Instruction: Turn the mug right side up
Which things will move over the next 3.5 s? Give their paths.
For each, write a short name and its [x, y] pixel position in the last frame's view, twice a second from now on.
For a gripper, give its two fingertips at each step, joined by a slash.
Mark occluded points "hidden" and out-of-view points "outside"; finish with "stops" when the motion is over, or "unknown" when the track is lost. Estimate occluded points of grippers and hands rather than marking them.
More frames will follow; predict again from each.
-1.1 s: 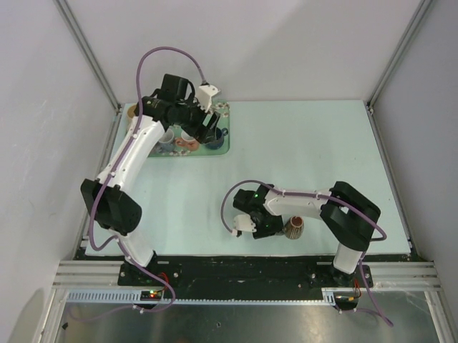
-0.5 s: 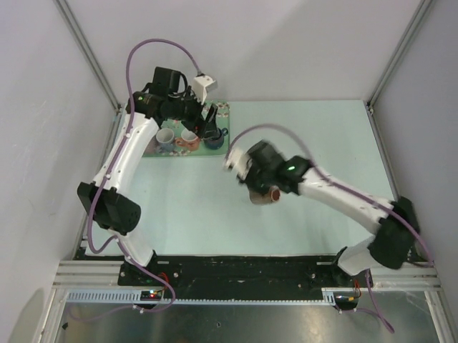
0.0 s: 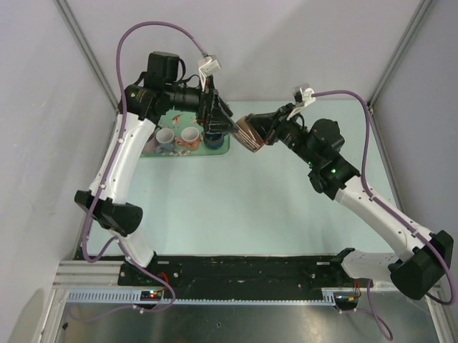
brown striped mug: [249, 134] [246, 127] [217, 112] [172, 102] [171, 114] [175, 119] stops
robot's left gripper: [233, 115]/[238, 129] [241, 122]/[242, 124] [220, 112]/[220, 112] [175, 105]/[175, 105] [178, 114]/[178, 114] [177, 119]/[187, 122] [159, 100]/[180, 107] [126, 138]/[152, 141]
robot's right gripper: [249, 116]/[250, 116] [247, 104]/[248, 104] [243, 109]/[264, 103] [243, 131]/[266, 125] [243, 143]/[267, 135] [244, 145]/[267, 136] [249, 144]/[273, 137] [301, 151]/[325, 155]

